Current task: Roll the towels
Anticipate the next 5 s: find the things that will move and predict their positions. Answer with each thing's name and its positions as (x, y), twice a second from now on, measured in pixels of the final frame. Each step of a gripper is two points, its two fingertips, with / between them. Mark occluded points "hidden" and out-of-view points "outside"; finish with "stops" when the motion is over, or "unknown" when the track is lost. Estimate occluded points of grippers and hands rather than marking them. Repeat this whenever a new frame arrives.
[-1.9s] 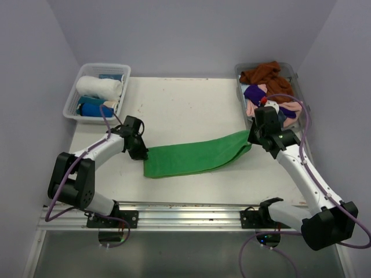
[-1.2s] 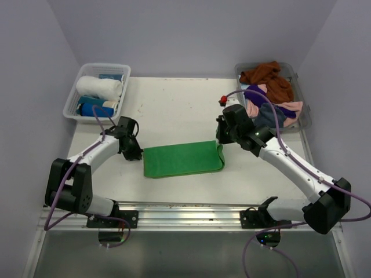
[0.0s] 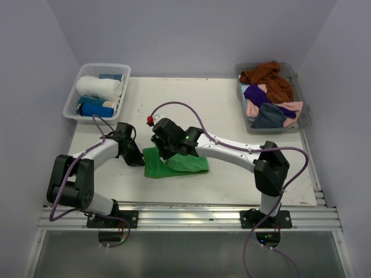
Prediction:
green towel: (175, 161) (174, 161) (172, 162) (172, 162) (172, 162) (172, 162) (172, 161) (174, 157) (178, 153) stops
robot's left gripper: (144, 164)/(144, 164) (144, 164)/(145, 164) (138, 166)/(139, 166) (139, 158)/(140, 157) (160, 162)/(161, 162) (149, 171)/(149, 171) (141, 165)/(142, 165) (149, 153)/(150, 153) (168, 129)/(168, 129) (162, 119)/(164, 119) (158, 137)/(159, 137)
robot's right gripper: (161, 154)/(161, 154) (157, 158)/(157, 157) (146, 167)/(153, 163) (183, 144)/(188, 143) (192, 149)/(195, 149) (193, 157)/(195, 156) (192, 151)/(194, 151) (193, 146)/(194, 146) (203, 159)/(204, 159) (191, 145)/(194, 145) (188, 146)/(190, 146)

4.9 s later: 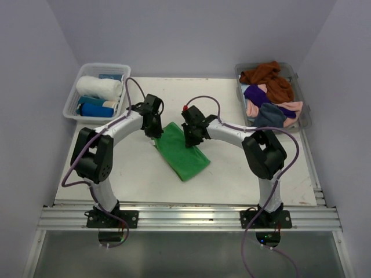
robot's left gripper: (159, 137)/(160, 137) (159, 128)/(160, 128) (156, 115)/(159, 114) (163, 145)/(165, 145) (168, 135)/(169, 134) (158, 124)/(160, 123) (172, 165)/(173, 164) (170, 169)/(171, 169) (163, 177)/(169, 176) (165, 178)/(170, 177) (168, 177)/(168, 177)
robot's right gripper: (186, 145)/(188, 145) (189, 148)/(191, 148) (190, 141)/(193, 141) (196, 153)/(199, 153) (196, 163)/(198, 163) (196, 157)/(199, 157) (197, 163)/(199, 163) (199, 169)/(200, 169) (199, 174)/(206, 174) (199, 176)/(204, 176) (201, 175)/(201, 175)

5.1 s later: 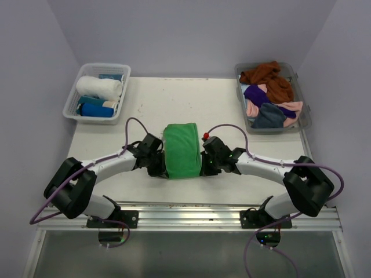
green towel: (182, 151) (183, 149) (180, 148) (180, 148) (180, 149) (180, 149) (180, 149) (180, 149) (180, 149) (180, 146) (181, 143)
robot's left gripper: (168, 176)/(168, 176) (170, 163)/(170, 163) (167, 162)/(168, 161) (161, 167)/(165, 166) (167, 162)/(170, 161) (168, 168)/(170, 168) (166, 162)/(171, 161) (160, 176)/(167, 175) (164, 174)/(166, 174) (168, 163)/(168, 163) (170, 154)/(171, 154)
robot's right gripper: (201, 174)/(201, 174) (195, 156)/(195, 156) (191, 165)/(196, 164) (191, 170)/(193, 170) (193, 170)/(194, 170) (191, 170)/(192, 170) (193, 169)/(196, 168) (193, 178)/(199, 176) (194, 177)/(196, 177) (193, 167)/(193, 167) (193, 154)/(193, 154)

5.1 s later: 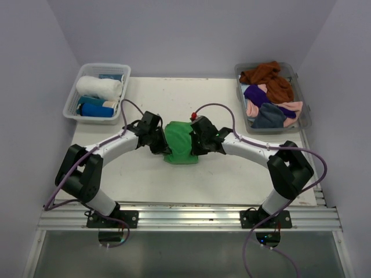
green towel: (181, 142) (181, 143) (181, 143) (181, 142) (181, 142) (181, 141) (182, 143) (184, 150) (185, 153) stops
robot's left gripper: (170, 152)/(171, 152) (168, 153)/(169, 152) (160, 145)/(165, 142) (176, 152)/(178, 151) (178, 149)/(179, 149) (173, 147)/(175, 146) (173, 152)/(174, 151) (169, 149)/(170, 148) (171, 149)/(172, 149) stops
robot's right gripper: (193, 153)/(193, 153) (195, 153)/(195, 153) (195, 152)/(196, 152) (193, 150)/(199, 149) (190, 147)/(191, 147) (189, 148)/(189, 148) (191, 147)/(191, 147) (184, 162)/(184, 162) (180, 167)/(187, 164) (168, 168)/(177, 160) (175, 163)/(176, 162)

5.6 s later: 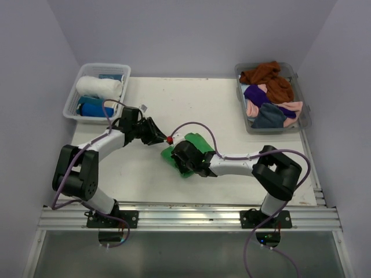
green towel: (188, 154) (192, 153) (193, 154) stops
robot's left gripper: (164, 140)/(167, 138) (160, 139)/(164, 137) (168, 152)/(171, 151) (176, 150)/(178, 148) (180, 148)/(182, 147) (182, 149)/(183, 148) (182, 149)/(183, 148) (182, 149)/(183, 148) (181, 150)/(182, 149) (177, 156)/(178, 155) (177, 155)/(178, 155)
robot's right gripper: (177, 165)/(177, 165) (179, 159)/(179, 159) (181, 161)/(181, 161) (183, 161)/(184, 161) (184, 160)/(184, 160) (188, 157)/(194, 159) (186, 161)/(193, 162) (188, 165)/(188, 165) (189, 168)/(189, 168) (193, 166)/(198, 164) (189, 163)/(195, 159)

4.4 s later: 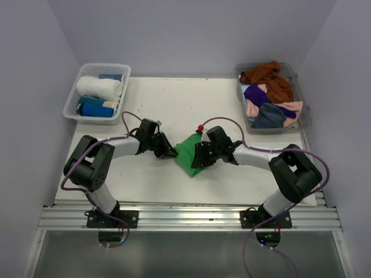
robot's left gripper: (176, 155)/(177, 155) (177, 155)/(178, 155) (176, 155)/(177, 154) (176, 155)/(177, 154) (176, 153)/(177, 152) (177, 151)/(178, 150) (177, 150)/(179, 150) (177, 150)/(178, 149) (177, 150)/(178, 149) (176, 149)/(178, 148) (163, 141)/(170, 135)
robot's right gripper: (192, 166)/(195, 166) (193, 163)/(199, 159) (182, 169)/(188, 165) (184, 164)/(190, 161) (184, 164)/(194, 159) (185, 164)/(195, 159) (184, 163)/(193, 158) (183, 165)/(193, 157) (184, 164)/(193, 155) (189, 159)/(191, 158) (189, 157)/(190, 157)

